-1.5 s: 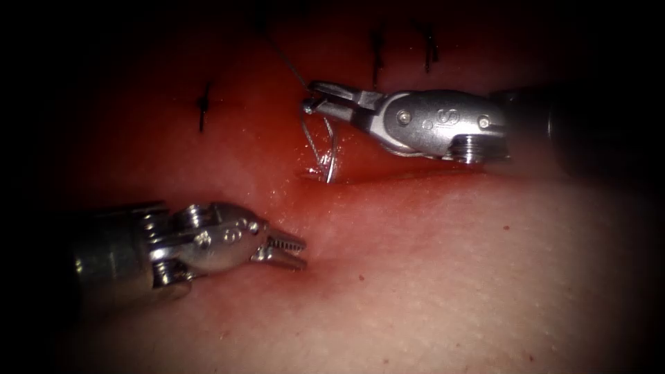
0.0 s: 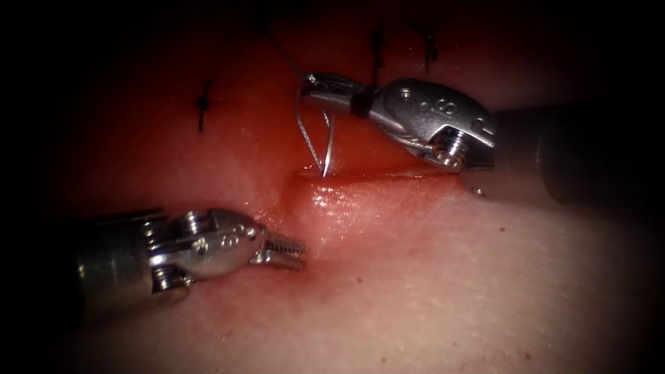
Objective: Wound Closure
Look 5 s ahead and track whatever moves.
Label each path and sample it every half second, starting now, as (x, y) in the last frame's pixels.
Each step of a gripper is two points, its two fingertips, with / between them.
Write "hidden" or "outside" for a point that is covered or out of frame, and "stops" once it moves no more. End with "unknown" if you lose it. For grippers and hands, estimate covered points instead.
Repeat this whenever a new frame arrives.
curved suture needle: (320, 152) (318, 151) (316, 151) (308, 155) (296, 169) (288, 188) (297, 178) (323, 164) (329, 159) (326, 165) (316, 181)
left gripper: (304, 248)/(304, 266) (305, 250)/(304, 266) (306, 251)/(304, 265) (296, 251)/(294, 265) (273, 246)/(272, 260) (258, 231)/(256, 251) (259, 211)/(258, 244) (284, 198)/(280, 236) (310, 186)/(304, 220) (308, 198)/(303, 222) (304, 210)/(299, 228)
right gripper: (308, 80)/(302, 95) (305, 89)/(300, 102) (302, 98)/(298, 110) (293, 112)/(290, 123) (282, 138)/(278, 148) (276, 167)/(273, 177) (288, 160)/(284, 174) (331, 131)/(327, 143) (343, 125)/(340, 136) (346, 123)/(342, 135) (352, 119)/(349, 133)

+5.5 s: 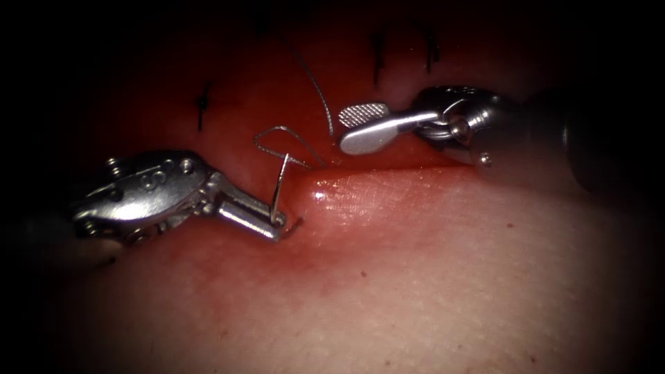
curved suture needle: (292, 201) (262, 213) (228, 226) (191, 230) (169, 219) (147, 203) (110, 177) (90, 162) (97, 159) (104, 149) (98, 141)
suture thread: (306, 119) (313, 117) (312, 123) (306, 126) (294, 140) (281, 149) (266, 131) (259, 121) (258, 138) (256, 157) (258, 145)
left gripper: (285, 219)/(279, 236) (244, 228)/(238, 247) (208, 251)/(201, 274) (171, 263)/(164, 290) (147, 250)/(141, 276) (124, 229)/(120, 255) (89, 199)/(89, 223) (70, 182)/(73, 205) (80, 179)/(83, 200) (90, 172)/(92, 190) (88, 165)/(91, 183)
right gripper: (339, 117)/(340, 144) (320, 152)/(338, 204) (310, 163)/(327, 224) (293, 172)/(305, 232) (285, 212)/(290, 249) (285, 243)/(283, 261) (300, 205)/(303, 249) (303, 181)/(306, 220) (282, 215)/(280, 225) (269, 258)/(268, 269) (285, 235)/(284, 245)

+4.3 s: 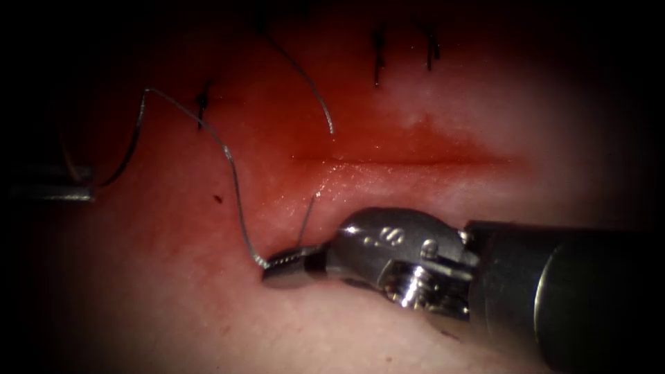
curved suture needle: (106, 152) (100, 144) (95, 136) (89, 129) (125, 181) (136, 187) (130, 163) (135, 156) (140, 140) (136, 145) (135, 136)
suture thread: (255, 162) (257, 150) (260, 138) (263, 126) (265, 187) (251, 201) (225, 182) (236, 155) (268, 187) (205, 245) (196, 239)
left gripper: (90, 175)/(93, 193) (89, 168)/(91, 186) (87, 161)/(90, 179) (85, 154)/(89, 171) (122, 209)/(126, 230) (134, 217)/(138, 238) (130, 192)/(134, 212) (135, 185)/(138, 205) (142, 176)/(148, 194) (138, 180)/(142, 197) (137, 168)/(142, 186)
right gripper: (263, 267)/(262, 278) (279, 244)/(277, 255) (295, 221)/(293, 231) (311, 197)/(309, 208) (296, 307)/(293, 323) (298, 292)/(296, 324) (310, 193)/(311, 250) (295, 189)/(293, 202) (361, 292)/(359, 309) (306, 312)/(331, 373) (294, 212)/(305, 275)

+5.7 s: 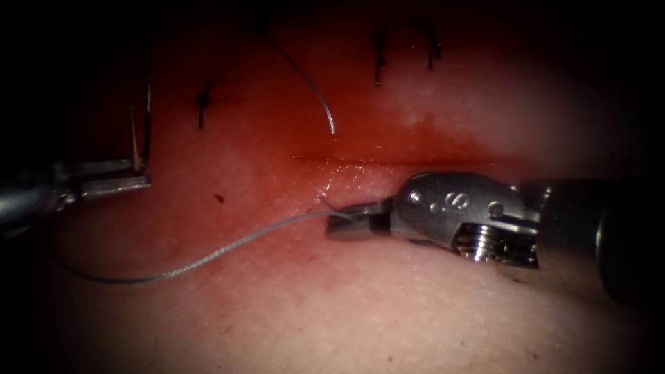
suture thread: (202, 211) (248, 224) (295, 237) (282, 229) (295, 220) (314, 214) (309, 213) (308, 214) (312, 214) (317, 213) (307, 212)
right gripper: (328, 214)/(327, 230) (329, 224)/(335, 272) (330, 235)/(342, 314) (303, 192)/(307, 228) (309, 269)/(309, 283) (323, 313)/(332, 354) (307, 227)/(326, 300) (298, 195)/(309, 242) (321, 256)/(322, 269) (321, 322)/(347, 363) (304, 275)/(334, 318)

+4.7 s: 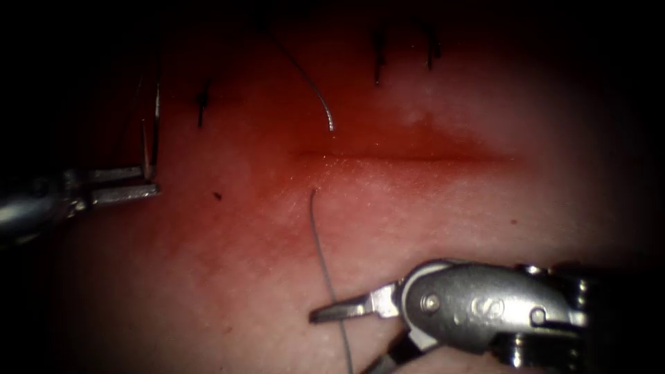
suture thread: (314, 213) (302, 212) (295, 211) (303, 212) (312, 213) (323, 217) (334, 220) (345, 225) (355, 231) (365, 237) (369, 245)
right gripper: (310, 316)/(353, 373) (300, 248)/(321, 280) (295, 209)/(301, 221) (303, 280)/(331, 297) (311, 352)/(362, 373) (312, 320)/(346, 339) (314, 288)/(330, 304) (314, 255)/(318, 273) (309, 224)/(325, 262) (303, 192)/(331, 251) (310, 221)/(335, 274)

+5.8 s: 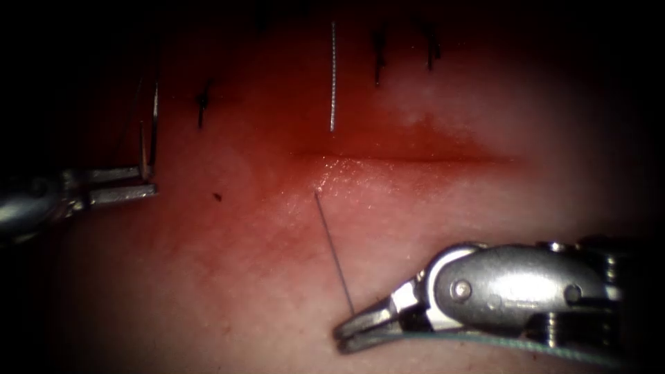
curved suture needle: (150, 139) (152, 139) (152, 139) (152, 139) (152, 139) (152, 139) (152, 133) (149, 120) (137, 121) (133, 152) (133, 152)
suture thread: (369, 260) (338, 249) (418, 240) (418, 239) (418, 239) (418, 238) (416, 234) (414, 231) (414, 226) (414, 218) (415, 217)
left gripper: (152, 172)/(157, 190) (154, 172)/(159, 191) (154, 172)/(159, 191) (154, 172)/(159, 191) (154, 172)/(159, 191) (154, 172)/(159, 190) (155, 168)/(160, 186) (154, 157)/(159, 174) (140, 141)/(149, 160) (121, 155)/(141, 189) (108, 152)/(137, 207)
right gripper: (335, 331)/(340, 348) (344, 371)/(351, 373) (393, 184)/(428, 264) (349, 92)/(342, 139) (330, 80)/(318, 108) (316, 88)/(311, 99) (305, 71)/(302, 81) (297, 52)/(294, 63) (296, 45)/(293, 57) (300, 36)/(297, 50) (309, 33)/(306, 47)

